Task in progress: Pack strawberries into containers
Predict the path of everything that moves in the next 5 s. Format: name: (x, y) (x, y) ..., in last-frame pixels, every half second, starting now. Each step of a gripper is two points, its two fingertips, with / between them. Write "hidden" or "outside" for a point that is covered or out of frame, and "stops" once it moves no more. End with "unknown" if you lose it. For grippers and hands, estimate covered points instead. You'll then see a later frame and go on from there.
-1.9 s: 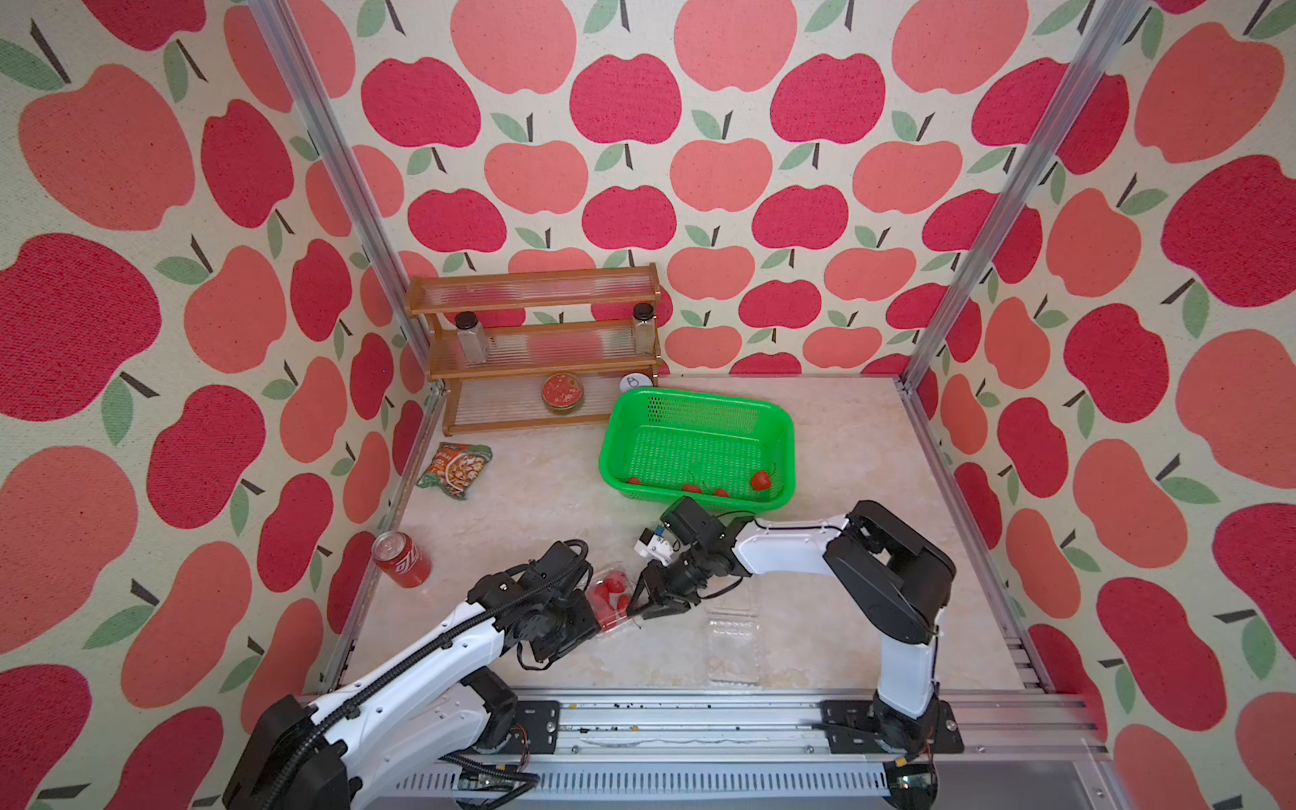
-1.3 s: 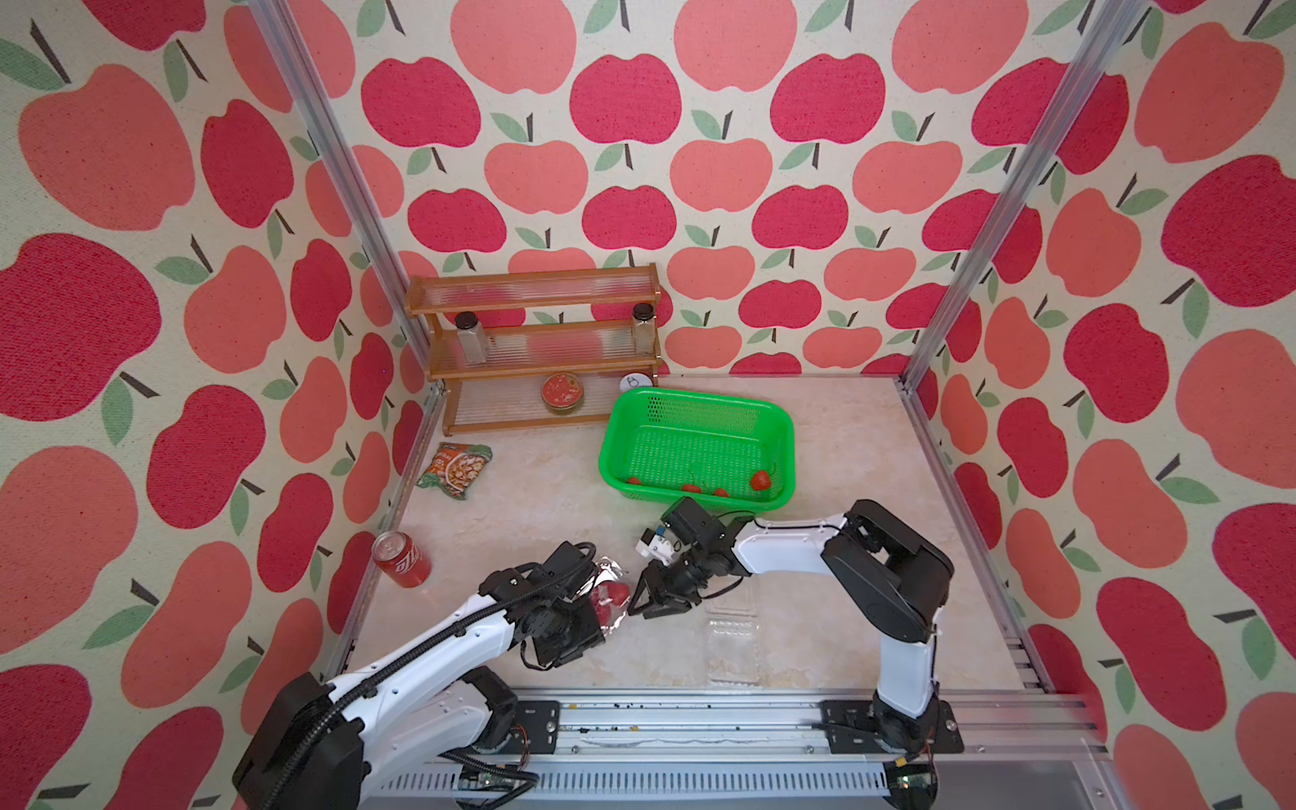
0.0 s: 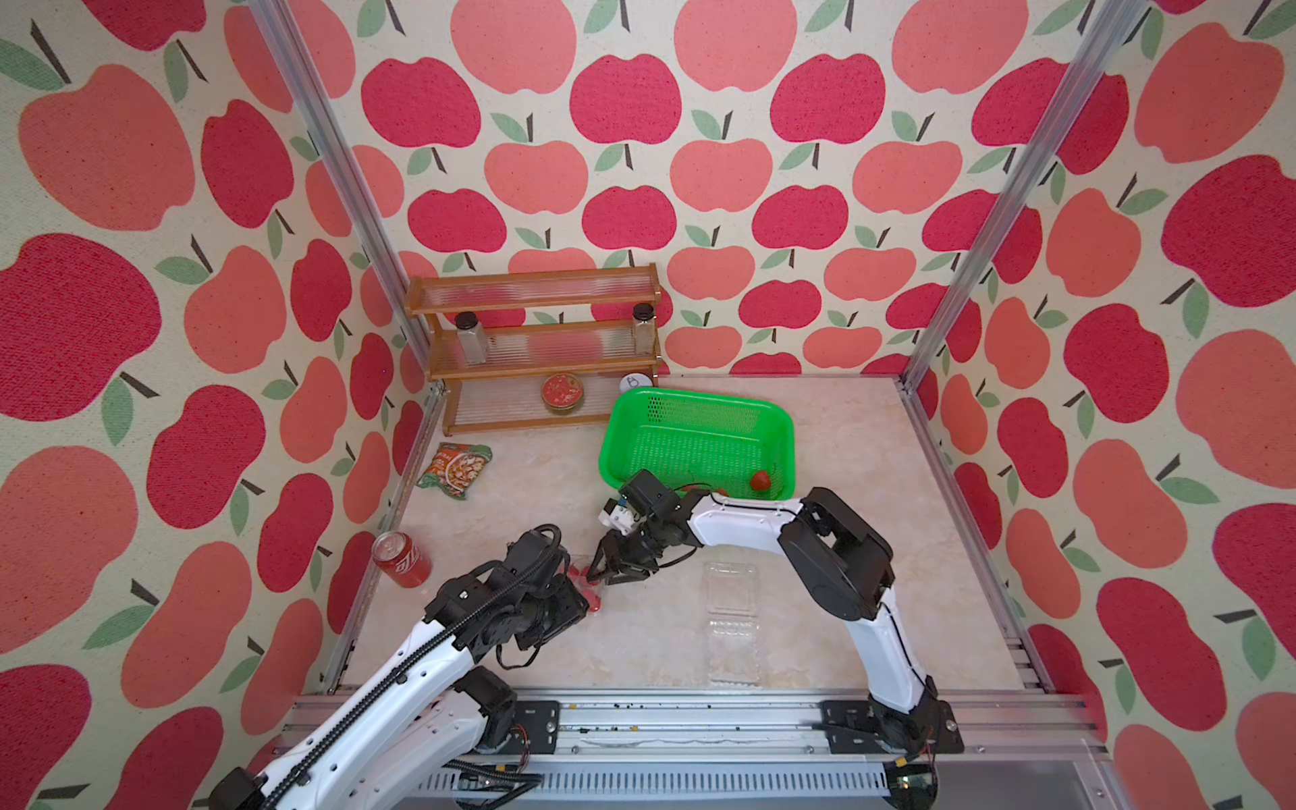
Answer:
clear clamshell container with red label: (575, 591) (559, 590) (551, 588) stops
plain clear clamshell container: (733, 622) (733, 622) (733, 622) (733, 622) (733, 622) (733, 622) (697, 599) stops
red strawberry: (691, 490) (691, 490) (704, 473) (726, 443) (688, 459) stops
red strawberry: (721, 492) (721, 492) (735, 472) (758, 440) (763, 434) (763, 433) (763, 433) (763, 433) hidden hidden hidden
robot's left gripper: (564, 621)/(586, 606) (555, 622)/(577, 606) (560, 597)/(589, 577) (578, 579)/(607, 562) (594, 591)/(625, 578) (605, 593)/(636, 581) (600, 583)/(631, 569) (584, 574)/(615, 558) (579, 564)/(611, 546) (575, 557)/(605, 537) (570, 560)/(600, 538)
robot's right gripper: (588, 579)/(605, 582) (553, 566)/(570, 572) (607, 559)/(627, 567) (668, 569)/(692, 575) (706, 587)/(735, 591) (746, 645)/(777, 655) (701, 603)/(725, 610) (716, 553)/(748, 557) (692, 456)/(721, 459) (673, 443)/(699, 445) (673, 445)/(696, 447)

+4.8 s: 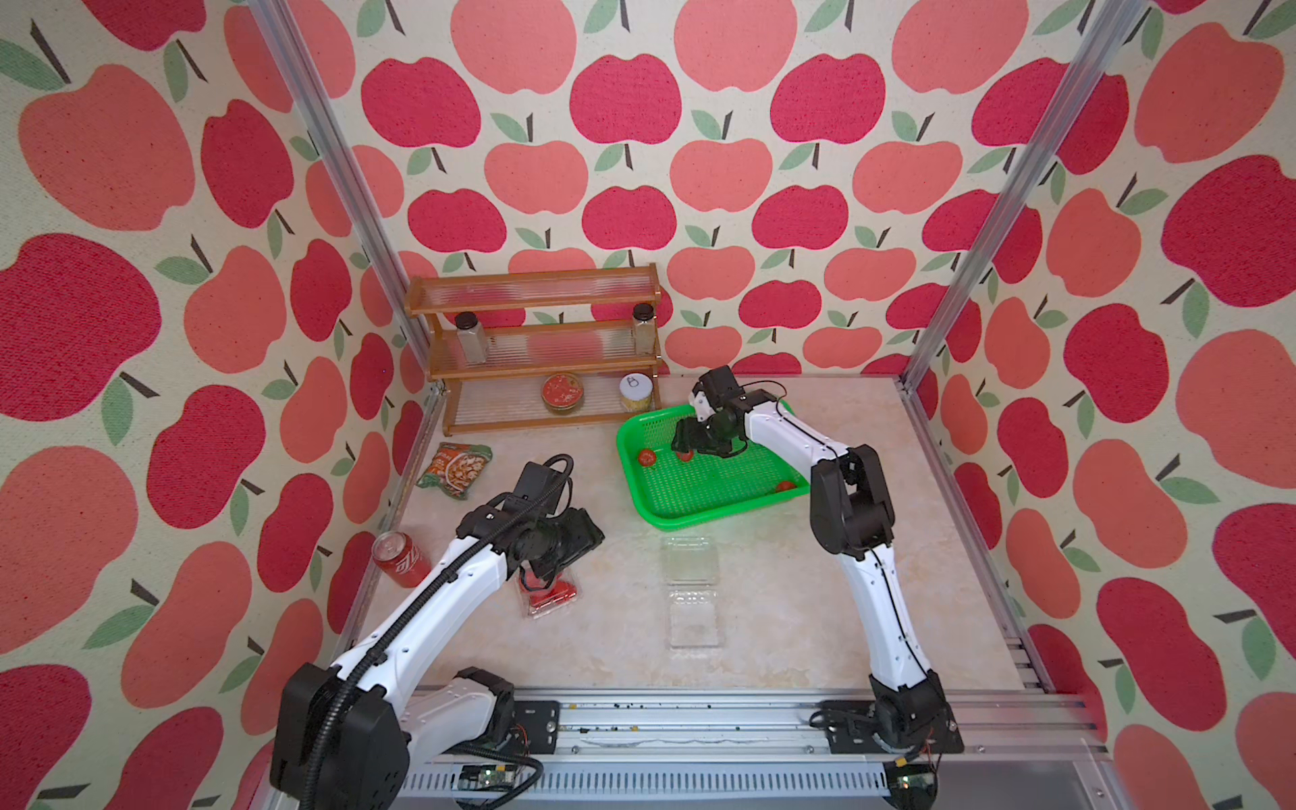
red strawberry: (684, 454) (684, 454) (684, 454) (684, 454) (693, 462) (698, 516) (705, 606) (697, 630) stops
robot's right gripper: (672, 446)/(697, 448) (669, 446)/(691, 448) (668, 448)/(690, 449) (670, 450)/(688, 450) (681, 459)/(698, 459) (691, 493)/(709, 490) (697, 619)/(716, 614) (689, 604)/(715, 600) (662, 458)/(689, 459) (645, 446)/(670, 448) (635, 451)/(658, 453)

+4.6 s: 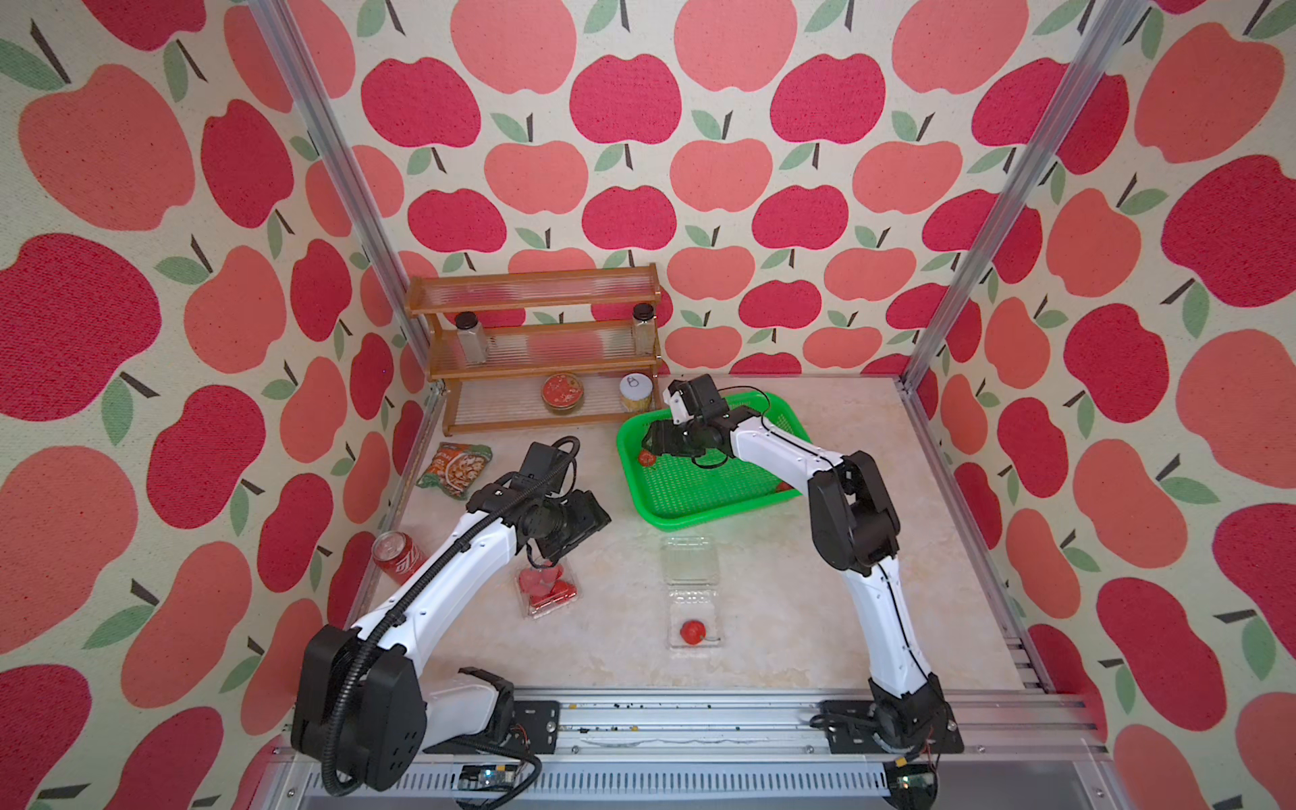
red strawberry: (646, 458) (646, 458) (648, 458) (651, 458) (664, 448) (695, 526) (715, 618) stops
robot's right gripper: (643, 443)/(667, 445) (632, 450)/(655, 452) (635, 452)/(655, 453) (639, 454)/(655, 456) (659, 445)/(675, 448) (686, 522)/(704, 519) (703, 614)/(725, 611) (716, 521)/(747, 523) (737, 456)/(767, 459) (734, 421)/(764, 418) (737, 431)/(766, 426)

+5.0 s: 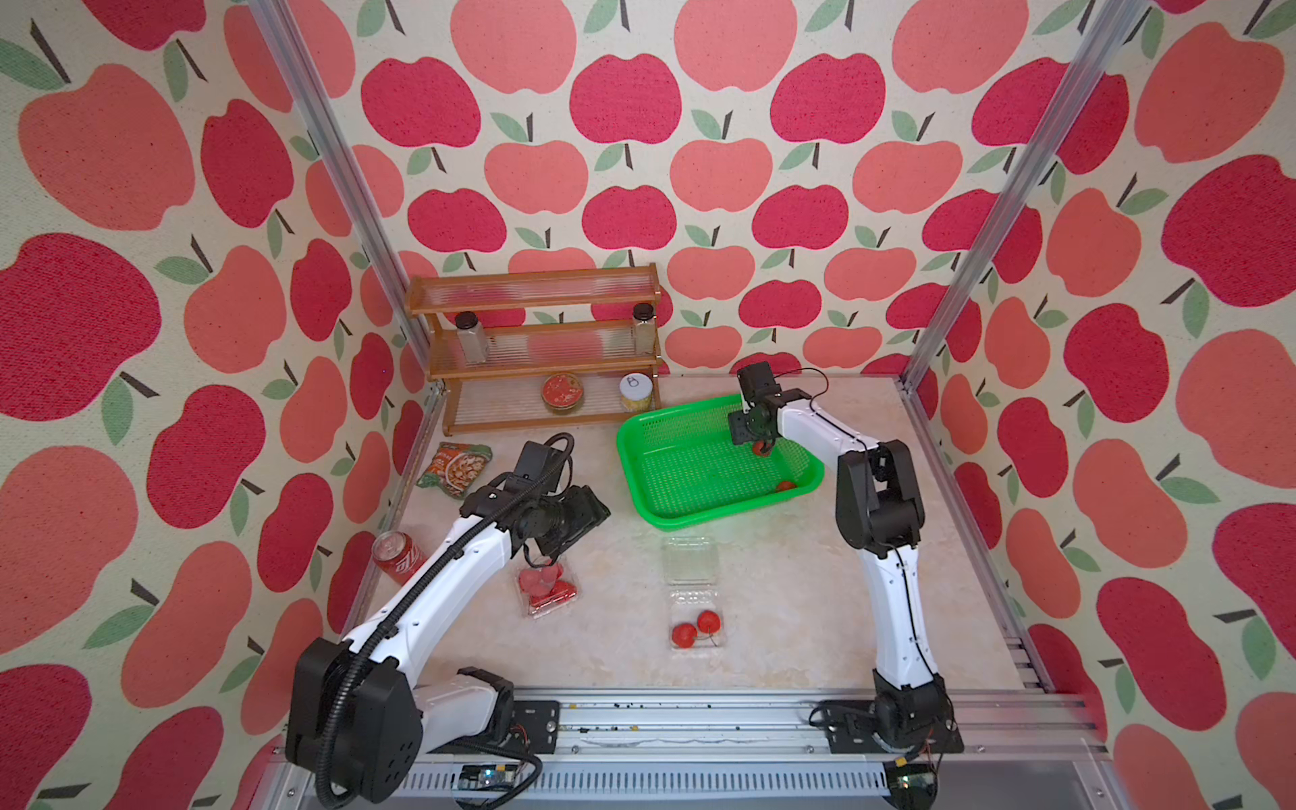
robot's right gripper: (737, 431)/(766, 426) (743, 449)/(770, 443) (747, 452)/(768, 448) (749, 437)/(770, 434) (748, 453)/(771, 450) (745, 452)/(767, 449) (746, 451)/(764, 449) (747, 435)/(765, 433) (734, 456)/(754, 451) (733, 530)/(753, 520) (696, 611)/(716, 601)

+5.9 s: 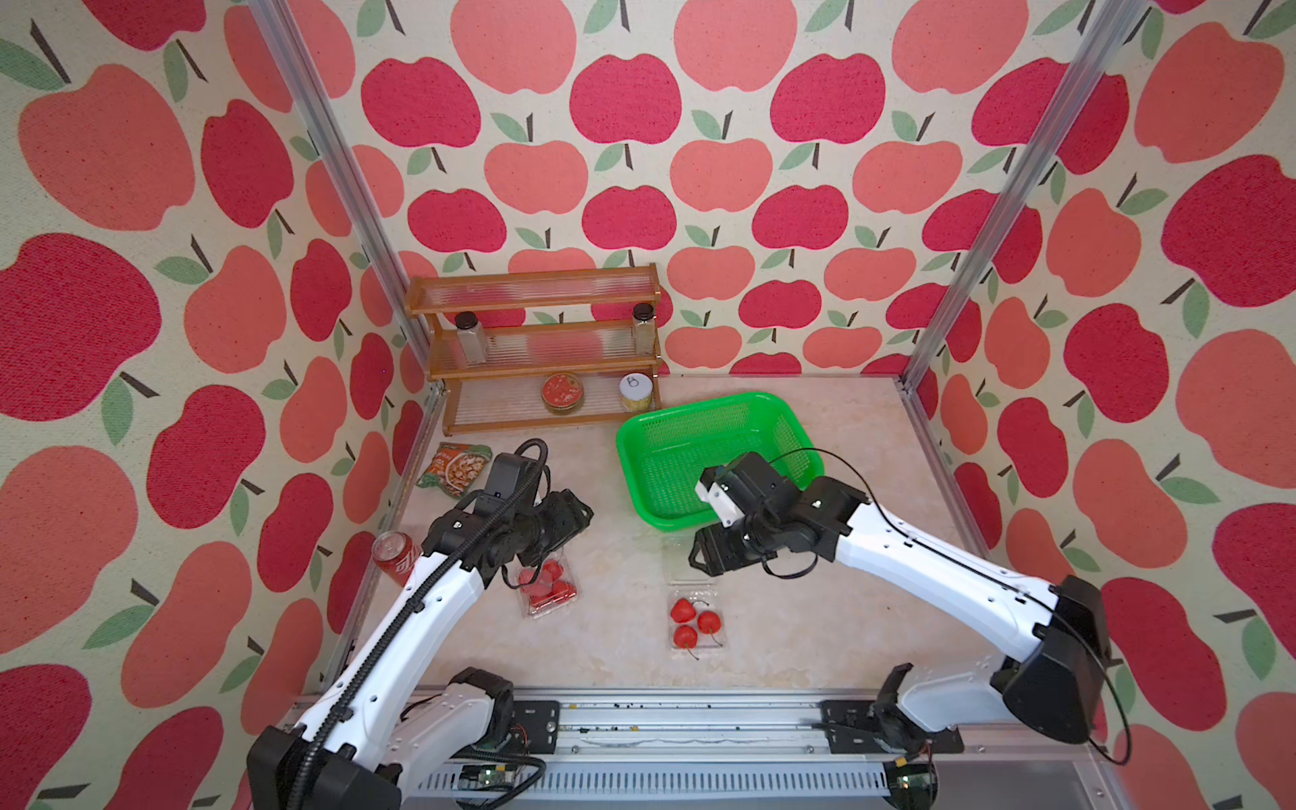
robot's left gripper: (559, 537)/(590, 514) (545, 531)/(574, 505) (510, 526)/(533, 493) (529, 529)/(552, 496) stops
robot's right gripper: (691, 561)/(719, 553) (730, 440)/(759, 439) (745, 453)/(774, 452) (759, 459)/(789, 456) (767, 485)/(797, 481) (770, 498)/(797, 495) (766, 499)/(785, 499) (767, 501)/(789, 500) (768, 503)/(788, 502) (769, 502)/(786, 501) (758, 475)/(774, 475)

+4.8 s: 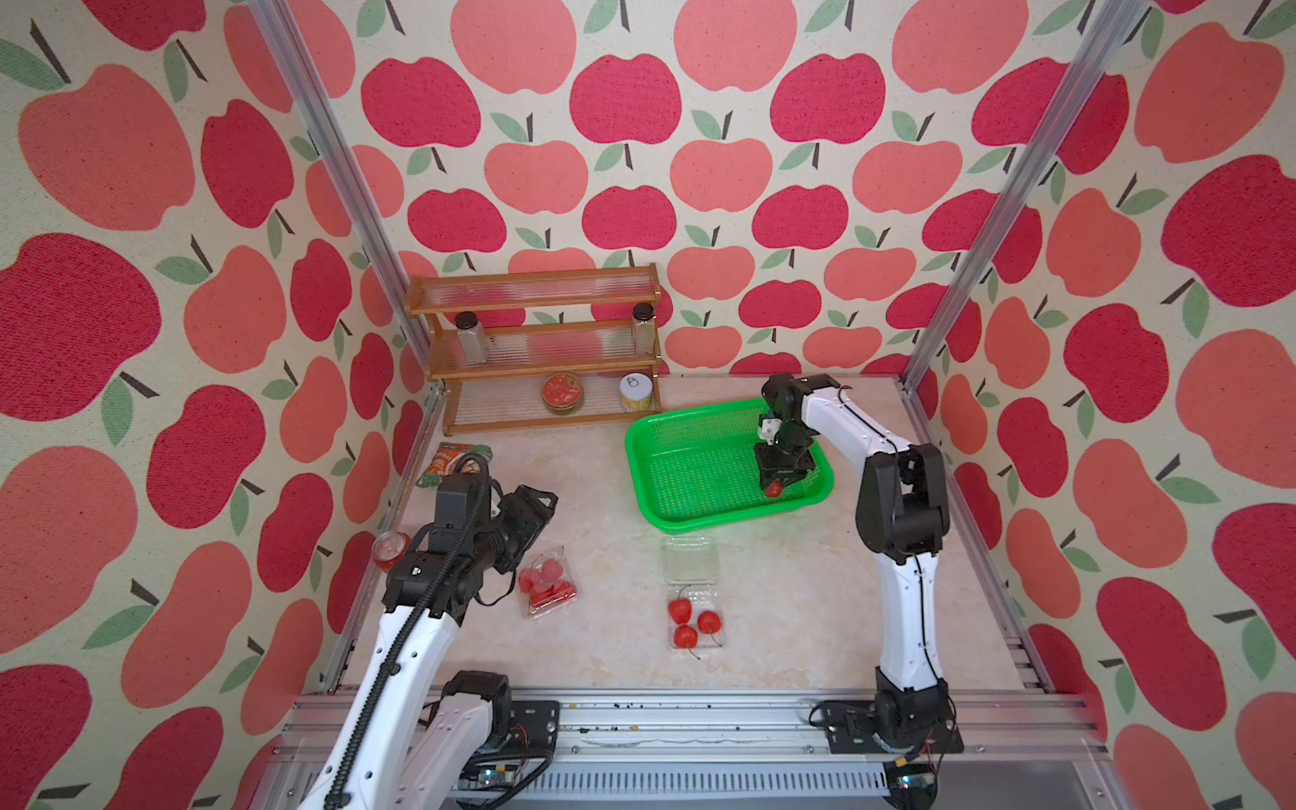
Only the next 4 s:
red strawberry: (774, 488) (757, 466) (745, 472) (719, 585) (705, 607) stops
robot's left gripper: (531, 532)/(554, 499) (538, 531)/(561, 499) (548, 512)/(573, 481) (572, 511)/(602, 485) (590, 528)/(624, 505) (592, 533)/(626, 510) (594, 546)/(629, 524) (591, 552)/(627, 529) (593, 558)/(629, 536)
robot's right gripper: (763, 487)/(779, 486) (748, 463)/(764, 464) (734, 469)/(751, 467) (710, 589)/(727, 584) (691, 612)/(709, 606) (685, 609)/(709, 601) (692, 562)/(717, 558) (670, 518)/(693, 517) (675, 517)/(698, 516)

